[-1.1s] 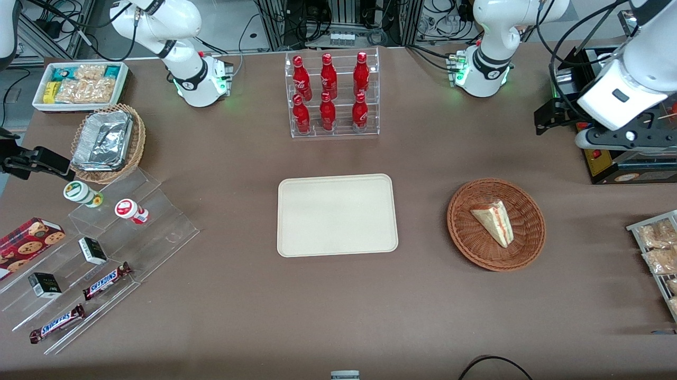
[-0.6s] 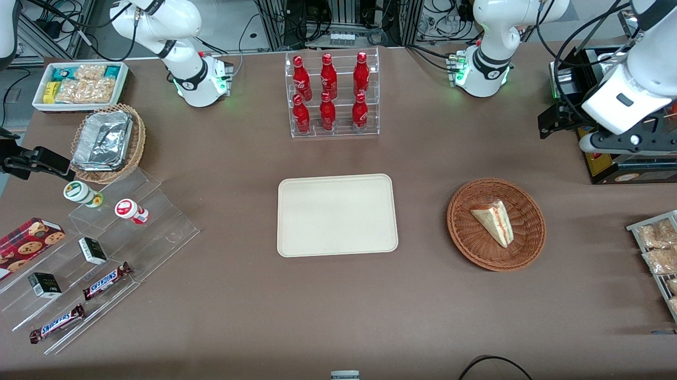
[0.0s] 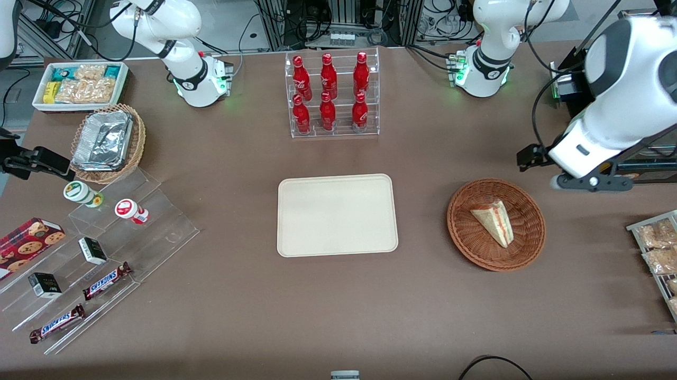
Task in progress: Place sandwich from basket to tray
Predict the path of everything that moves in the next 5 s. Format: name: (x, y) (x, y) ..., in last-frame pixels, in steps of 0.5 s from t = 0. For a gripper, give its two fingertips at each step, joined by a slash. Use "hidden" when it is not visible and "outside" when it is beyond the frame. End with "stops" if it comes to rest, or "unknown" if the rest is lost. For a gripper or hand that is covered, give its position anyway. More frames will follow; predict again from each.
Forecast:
triangular sandwich: (494, 223) (494, 223) (494, 223) (494, 223) (494, 223) (495, 223) (495, 220) (444, 215) (399, 215) (367, 217) (335, 220)
gripper: (522, 168)/(562, 170) (504, 191)/(539, 189) (499, 208)/(526, 194) (497, 212)/(520, 195) (488, 221)/(508, 204) (488, 219)/(501, 207) (493, 211)/(498, 207) (441, 198)/(446, 196) (384, 193)/(389, 192) (343, 197)/(347, 197) (329, 204)/(339, 202)

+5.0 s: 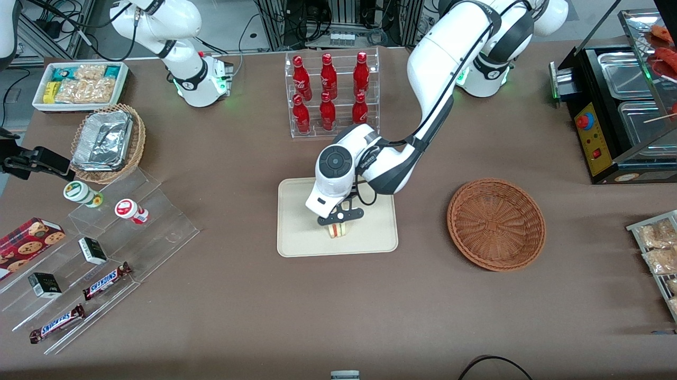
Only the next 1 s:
gripper: (329, 204)/(339, 202) (316, 202)/(346, 197) (352, 203)/(385, 199)

